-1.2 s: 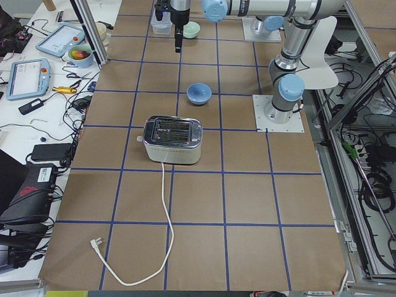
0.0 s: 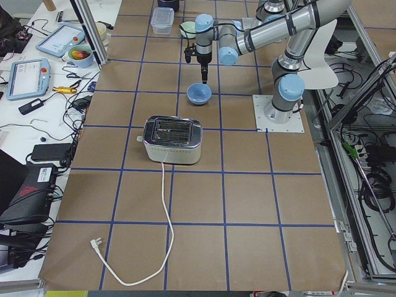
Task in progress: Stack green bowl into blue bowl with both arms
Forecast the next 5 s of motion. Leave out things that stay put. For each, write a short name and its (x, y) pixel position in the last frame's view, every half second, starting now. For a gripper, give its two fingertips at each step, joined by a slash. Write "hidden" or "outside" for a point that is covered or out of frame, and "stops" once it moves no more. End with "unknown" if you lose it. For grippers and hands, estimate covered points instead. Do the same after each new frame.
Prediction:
blue bowl: (199, 94) (202, 94) (205, 95) (199, 86) (188, 74) (179, 63) (176, 62) (175, 61) (177, 59) stops
black robot gripper: (205, 84)/(205, 81) (205, 87)/(205, 83) (206, 89)/(206, 86) (199, 81)/(199, 78) (188, 69)/(188, 65) (178, 57)/(178, 54) (175, 55)/(175, 52) (173, 53)/(173, 50) (174, 51)/(175, 48) (172, 50)/(172, 47) (167, 51)/(167, 48)

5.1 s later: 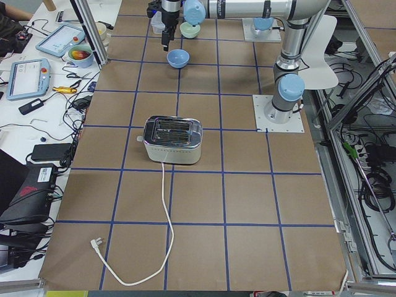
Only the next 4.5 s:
green bowl: (190, 30) (186, 33) (182, 37) (180, 45) (178, 55) stops
black robot gripper: (166, 51)/(166, 48) (171, 51)/(172, 49) (177, 51)/(177, 49) (178, 51)/(179, 48) (179, 50)/(179, 47) (179, 50)/(179, 47) (179, 50)/(179, 46) (178, 50)/(178, 47) stops

